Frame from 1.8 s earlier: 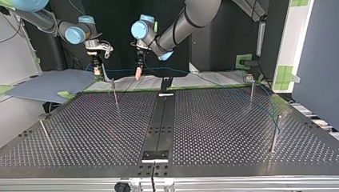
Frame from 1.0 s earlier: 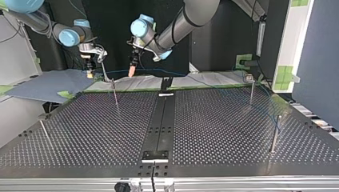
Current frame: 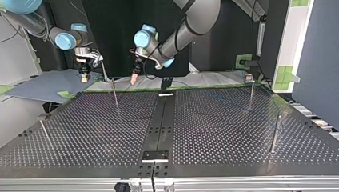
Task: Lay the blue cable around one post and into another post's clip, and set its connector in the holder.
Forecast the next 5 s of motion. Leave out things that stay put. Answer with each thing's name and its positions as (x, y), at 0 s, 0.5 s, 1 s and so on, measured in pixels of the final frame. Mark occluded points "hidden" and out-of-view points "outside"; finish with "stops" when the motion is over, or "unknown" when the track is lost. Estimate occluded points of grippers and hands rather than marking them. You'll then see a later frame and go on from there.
blue cable with connector: (204, 92) (204, 97) (203, 100) (202, 100) (202, 100) (203, 98) (203, 97) stops
robot's left gripper: (134, 78) (137, 81) (140, 84) (140, 86) (138, 86) (135, 81) (136, 73) (132, 69) stops
robot's right gripper: (86, 78) (82, 79) (79, 80) (77, 80) (78, 79) (79, 79) stops

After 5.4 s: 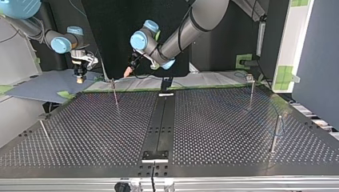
robot's left gripper: (130, 70) (131, 72) (136, 77) (138, 77) (145, 71) (170, 78) (181, 76) (197, 70) (216, 75) (236, 83) (257, 97)

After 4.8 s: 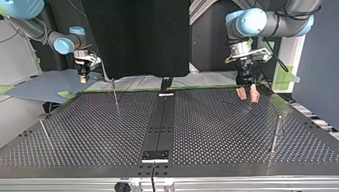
blue cable with connector: (203, 93) (203, 93) (203, 93) (203, 93) (203, 93) (203, 93) (203, 92) (203, 92) (201, 94) (197, 96) (194, 100)
robot's left gripper: (246, 92) (264, 101) (269, 106) (268, 112) (279, 110) (273, 115) (270, 116) stops
robot's right gripper: (85, 79) (86, 79) (86, 79) (86, 79) (86, 79) (87, 79) (87, 79) (87, 79) (79, 82) (71, 86) (68, 91)

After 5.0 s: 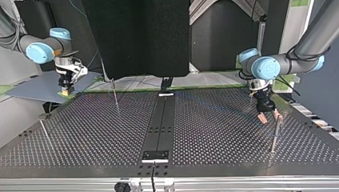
blue cable with connector: (194, 100) (189, 103) (187, 104) (186, 104) (184, 103) stops
robot's right gripper: (68, 90) (59, 97) (43, 104) (45, 104) (45, 104) (41, 109) (43, 109) (42, 109) stops

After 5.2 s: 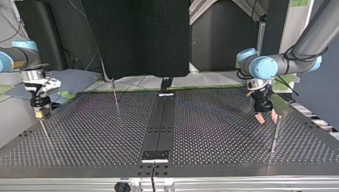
robot's left gripper: (266, 117) (266, 117) (266, 117) (266, 117) (266, 117) (266, 117) (266, 117) (267, 117) (264, 113) (266, 113) (263, 107)

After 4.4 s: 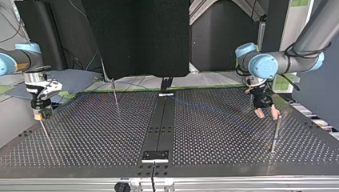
robot's left gripper: (266, 112) (263, 108) (262, 104) (269, 98) (295, 111) (309, 122) (290, 116) (284, 105) (282, 101) stops

